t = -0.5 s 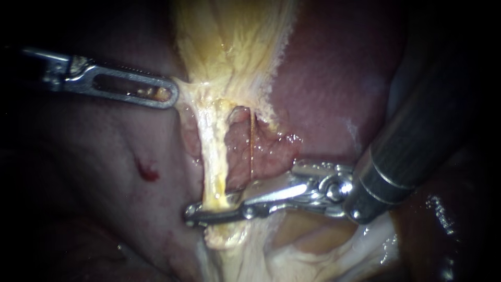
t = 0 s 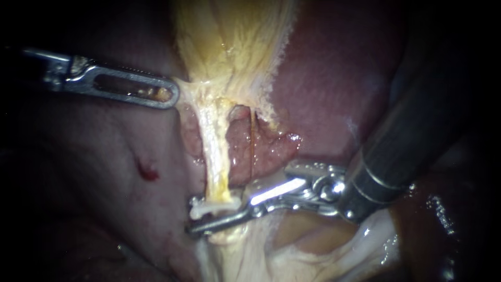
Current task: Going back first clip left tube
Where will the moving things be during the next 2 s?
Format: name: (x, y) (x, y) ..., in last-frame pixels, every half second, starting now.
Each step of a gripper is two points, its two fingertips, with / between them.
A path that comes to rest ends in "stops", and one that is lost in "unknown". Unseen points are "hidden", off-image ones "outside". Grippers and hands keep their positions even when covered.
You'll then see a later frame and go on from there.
white surgical clip: (215, 207) (218, 200) (221, 197) (223, 197) (225, 199)
left gripper: (179, 94)/(176, 96) (178, 94)/(176, 96) (177, 94)/(174, 97) (179, 98)/(177, 100) (184, 103)/(182, 105)
right gripper: (193, 201)/(189, 230) (194, 185)/(194, 219) (218, 175)/(224, 215) (252, 161)/(261, 205) (283, 142)/(290, 190)

